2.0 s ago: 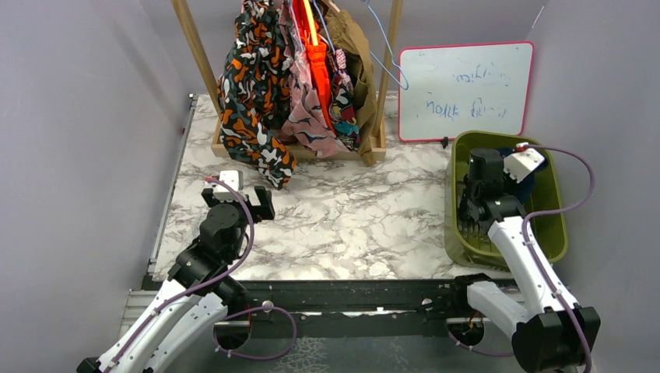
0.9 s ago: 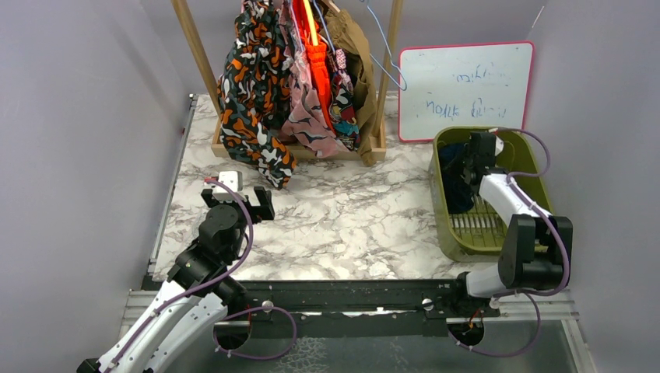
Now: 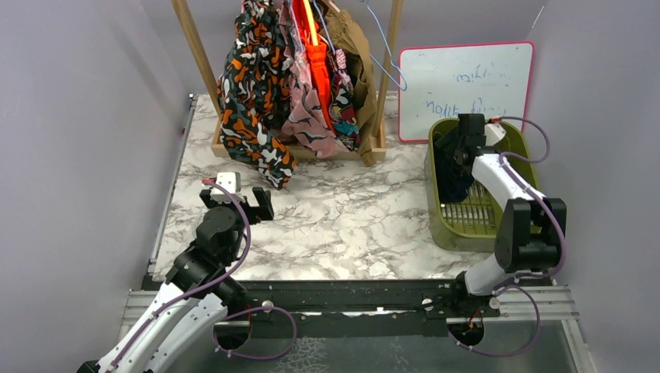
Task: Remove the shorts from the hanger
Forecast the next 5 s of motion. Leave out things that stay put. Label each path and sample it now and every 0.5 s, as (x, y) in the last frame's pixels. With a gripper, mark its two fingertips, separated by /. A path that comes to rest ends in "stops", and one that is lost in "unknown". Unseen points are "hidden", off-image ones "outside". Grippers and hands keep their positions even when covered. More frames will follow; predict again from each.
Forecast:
brown drawstring shorts: (354, 77) (354, 77) (354, 77) (354, 77) (354, 77) (355, 77) (358, 77) (358, 75) (357, 74) (364, 75) (376, 111)
beige hanger: (338, 21) (338, 21) (338, 21) (338, 21) (338, 21) (339, 21) (340, 21) (340, 23) (340, 19) (351, 18) (366, 55)
robot's right gripper: (444, 145)/(461, 164) (450, 122)/(474, 136) (381, 161)/(395, 161) (371, 122)/(388, 114) (361, 77)/(377, 71) (344, 62)/(355, 58) (355, 57)/(356, 56) (348, 63)/(348, 63) (349, 59)/(350, 59) (366, 54)/(366, 54) (390, 100)/(390, 100)

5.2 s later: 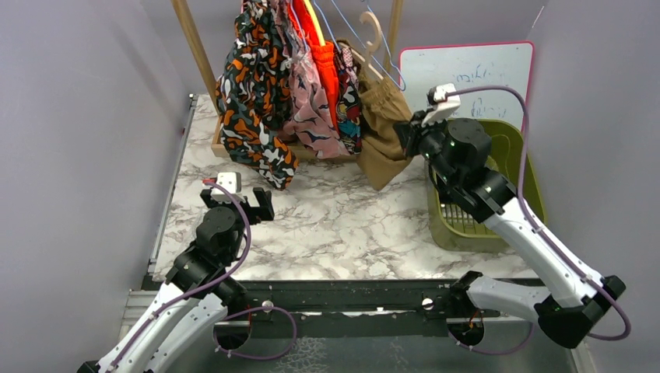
brown drawstring shorts: (379, 124) (404, 174) (393, 205) (359, 228) (347, 234) (337, 238) (336, 240) (336, 240) (330, 236) (297, 227) (295, 230)
beige hanger: (371, 68) (401, 128) (383, 172) (343, 203) (321, 196) (299, 199) (295, 201) (293, 201) (286, 197) (263, 186) (264, 193)
robot's left gripper: (236, 192)/(269, 191) (237, 192)/(271, 192) (239, 194)/(272, 194) (236, 195)/(269, 194) (230, 197)/(263, 194) (268, 189)/(294, 198) (295, 185)/(305, 188) (305, 185)/(309, 187) (295, 177)/(300, 178) (269, 165)/(275, 166) (271, 173)/(276, 174)
robot's right gripper: (396, 125)/(396, 124) (432, 186)/(433, 186) (423, 219)/(423, 219) (407, 245)/(408, 244) (375, 217)/(375, 217) (354, 217)/(354, 217) (356, 225)/(356, 225) (357, 227)/(357, 227) (352, 214)/(359, 199) (338, 189)/(346, 175) (310, 192)/(318, 180)

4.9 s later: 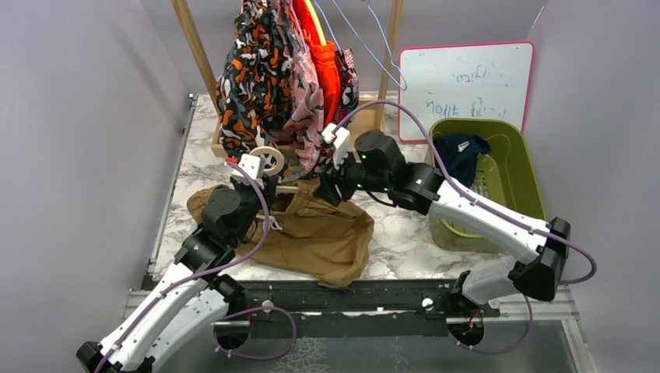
brown drawstring shorts: (295, 230) (293, 230) (291, 230) (288, 229) (285, 229) stops
robot's left gripper: (270, 173)/(276, 174) (269, 172)/(274, 174) (269, 173)/(275, 174) (266, 174)/(272, 175) (260, 172)/(265, 173) (255, 171)/(261, 171) (256, 170)/(261, 171) (255, 169)/(261, 170) (254, 170)/(259, 171) (260, 170)/(265, 171) (274, 172)/(279, 174)
robot's right gripper: (313, 193)/(322, 181) (304, 191)/(306, 189) (301, 190)/(303, 187) (314, 187)/(314, 187) (346, 191)/(346, 191) (356, 200)/(356, 200) (336, 211)/(346, 203) (345, 206)/(345, 206) (351, 218)/(351, 218) (343, 217)/(355, 206) (341, 219)/(355, 198)

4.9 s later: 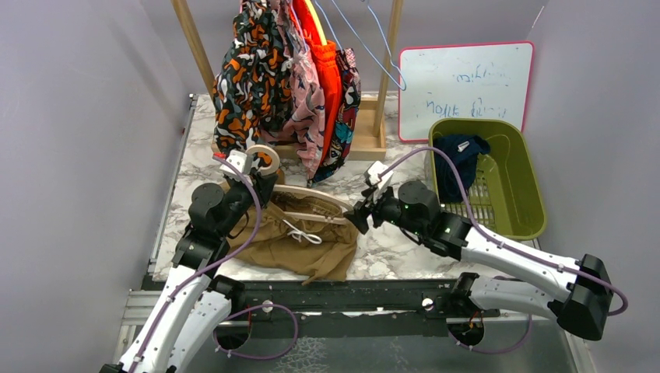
beige hanger: (273, 194) (279, 194) (284, 195) (321, 202) (362, 204) (394, 199) (394, 166) (394, 133) (377, 90) (352, 64) (350, 47)
robot's left gripper: (271, 172)/(276, 173) (282, 174)/(286, 177) (282, 174)/(290, 179) (272, 175)/(293, 186) (265, 189)/(286, 193) stops
robot's right gripper: (344, 213)/(360, 194) (336, 217)/(346, 198) (340, 219)/(340, 219) (367, 234)/(367, 234) (393, 253)/(393, 253) (433, 246)/(434, 246) (435, 235)/(435, 235) (417, 191)/(417, 191) (401, 154)/(402, 154) (374, 124)/(375, 124) (376, 96)/(377, 96)

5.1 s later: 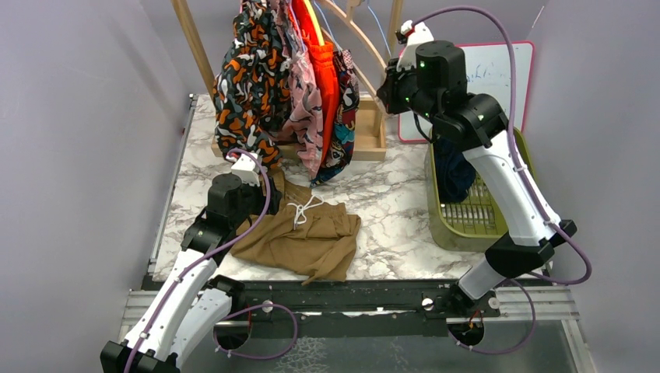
brown drawstring shorts: (295, 232) (295, 232) (295, 232) (295, 232) (295, 232) (295, 232) (295, 232) (295, 232) (295, 232) (294, 230) (309, 234)
beige hanger: (351, 43) (353, 37) (351, 37) (353, 31) (353, 31) (352, 31) (354, 31) (360, 33) stops
robot's left gripper: (261, 189)/(281, 192) (261, 189)/(281, 192) (261, 189)/(281, 192) (261, 189)/(281, 193) (262, 190)/(282, 193) (262, 190)/(282, 193) (262, 190)/(282, 193) (260, 188)/(281, 192) (248, 184)/(272, 186) (240, 183)/(266, 183) (247, 185)/(272, 186)
robot's right gripper: (379, 91)/(380, 91) (377, 79)/(377, 79) (376, 80)/(377, 80) (378, 68)/(379, 68) (379, 68)/(379, 68) (374, 67)/(374, 67) (371, 81)/(387, 78) (393, 148)/(411, 140) (347, 232)/(358, 215) (299, 233)/(311, 215) (338, 249)/(345, 245)

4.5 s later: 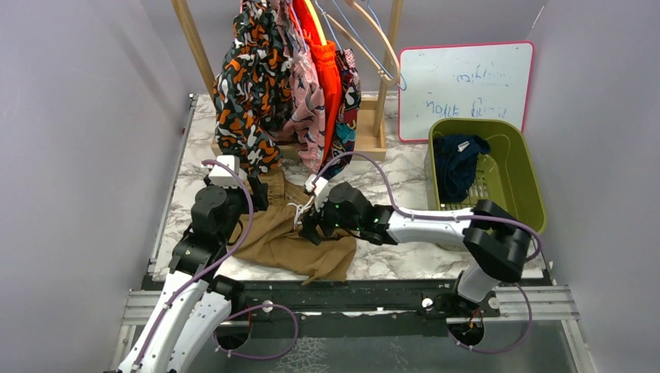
brown drawstring shorts: (294, 230) (310, 234) (321, 237) (321, 236) (323, 235) (334, 242) (335, 248) (335, 248) (332, 246) (342, 246) (385, 211)
robot's left gripper: (240, 183)/(266, 183) (247, 185)/(272, 186) stops
robot's right gripper: (300, 233)/(311, 216) (340, 249)/(347, 246) (336, 235)/(359, 221) (321, 236)/(342, 218) (330, 223)/(331, 222) (346, 214)/(347, 214) (342, 251)/(352, 239) (340, 246)/(360, 226) (335, 242)/(348, 232) (348, 226)/(349, 225) (397, 185)/(398, 185)

